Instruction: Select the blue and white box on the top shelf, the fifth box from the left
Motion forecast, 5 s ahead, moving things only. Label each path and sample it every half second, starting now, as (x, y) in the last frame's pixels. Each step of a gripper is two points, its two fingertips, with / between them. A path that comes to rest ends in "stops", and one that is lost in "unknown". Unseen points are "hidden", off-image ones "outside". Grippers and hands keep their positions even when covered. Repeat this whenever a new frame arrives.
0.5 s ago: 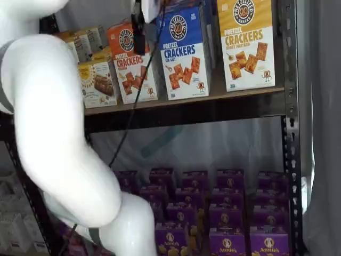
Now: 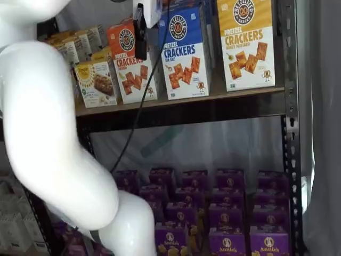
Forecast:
black robot gripper: (139, 59)/(144, 60) (141, 43)/(147, 44) (144, 27)/(149, 28) (154, 23)/(159, 24) (163, 26)/(168, 27) (165, 31)/(170, 32) (165, 35)/(170, 36) (165, 38)/(170, 39) stops

